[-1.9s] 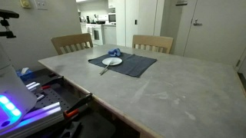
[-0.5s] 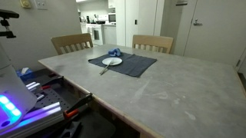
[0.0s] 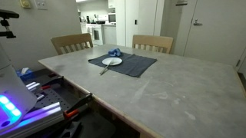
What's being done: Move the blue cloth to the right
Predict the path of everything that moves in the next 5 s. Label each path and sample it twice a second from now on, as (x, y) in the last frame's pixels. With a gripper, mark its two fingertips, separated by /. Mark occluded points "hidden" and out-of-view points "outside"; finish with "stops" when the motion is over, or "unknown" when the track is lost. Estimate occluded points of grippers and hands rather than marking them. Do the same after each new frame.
gripper: outside outside outside (128, 3)/(112, 4) (125, 15)/(112, 14) (125, 23)/(112, 22) (124, 24)/(111, 23) (125, 31)/(113, 30) (125, 40)/(114, 38) (122, 48)/(113, 46) (122, 50)/(113, 47)

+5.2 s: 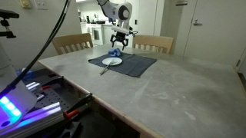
light blue cloth: (115, 53) (115, 53) (115, 53) (116, 50) (117, 48) (125, 45) (134, 46) (140, 53) (144, 57) (148, 55) (156, 49)
gripper: (122, 50)/(113, 47) (122, 51)/(113, 48) (120, 52)/(113, 50) (117, 51)/(115, 50) (117, 46)/(116, 46) (125, 43)/(124, 43) (135, 42)/(134, 42) (140, 50)/(139, 50) (145, 54)/(144, 54) (145, 55)/(144, 55) (153, 45)/(152, 45)

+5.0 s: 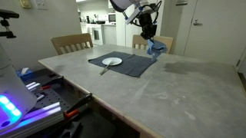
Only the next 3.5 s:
light blue cloth: (156, 49) (146, 53) (141, 59) (138, 59) (136, 58) stops
gripper: (153, 45)/(152, 45) (143, 49)/(142, 50) (139, 54)/(138, 55) (134, 55)/(133, 56) (133, 53)/(127, 54) (135, 52)/(125, 51) (135, 48)/(126, 47) (134, 41)/(124, 39)

